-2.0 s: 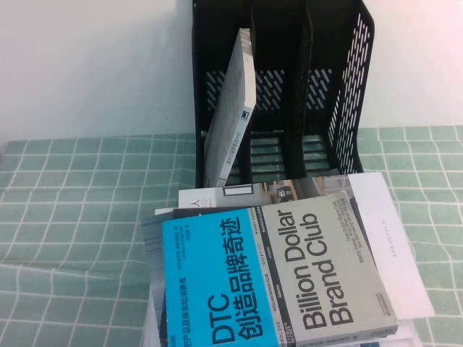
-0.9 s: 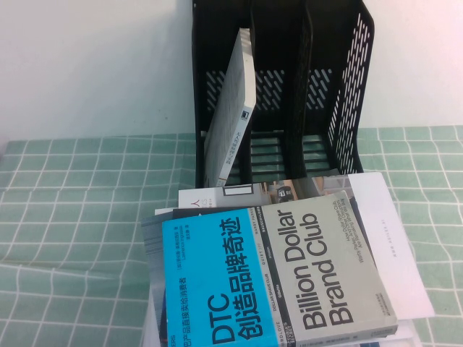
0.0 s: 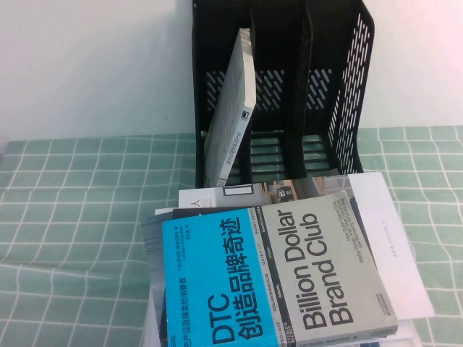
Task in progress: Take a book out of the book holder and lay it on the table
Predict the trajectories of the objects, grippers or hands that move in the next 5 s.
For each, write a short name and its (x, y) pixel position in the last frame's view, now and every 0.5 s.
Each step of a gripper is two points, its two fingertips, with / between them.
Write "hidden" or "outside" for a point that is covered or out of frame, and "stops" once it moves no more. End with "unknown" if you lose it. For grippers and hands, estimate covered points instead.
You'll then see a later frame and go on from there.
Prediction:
white book with steering wheel cover: (230, 116) (230, 116) (230, 116) (230, 116) (230, 116) (230, 116) (230, 116) (230, 116) (230, 115) (227, 111) (225, 107)
robot's left gripper: outside outside outside outside outside (109, 66)/(109, 66) (227, 80)/(227, 80) (209, 100)/(209, 100) (218, 103)/(218, 103) (223, 104)/(223, 104) (221, 118)/(221, 118)
robot's right gripper: outside outside outside outside outside outside (386, 136)/(386, 136) (290, 149)/(290, 149) (227, 136)/(247, 127) (209, 137)/(229, 129) (226, 117)/(233, 115)

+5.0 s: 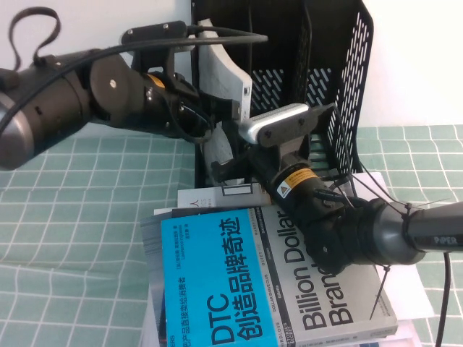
white book with steering wheel cover: (225, 107) (254, 68) (278, 75) (260, 193) (268, 245) (269, 254) (268, 267) stops
robot's left gripper: (221, 118)/(221, 118) (149, 19)/(149, 19) (6, 1)/(7, 1) (48, 181)/(48, 181) (64, 186)/(64, 186) (91, 201)/(92, 201) outside outside outside outside outside
robot's right gripper: (226, 117)/(233, 115) (245, 49)/(254, 45) (237, 11)/outside (241, 268)/(240, 255) (243, 303)/(244, 290) (208, 312)/(223, 262) outside outside outside outside outside

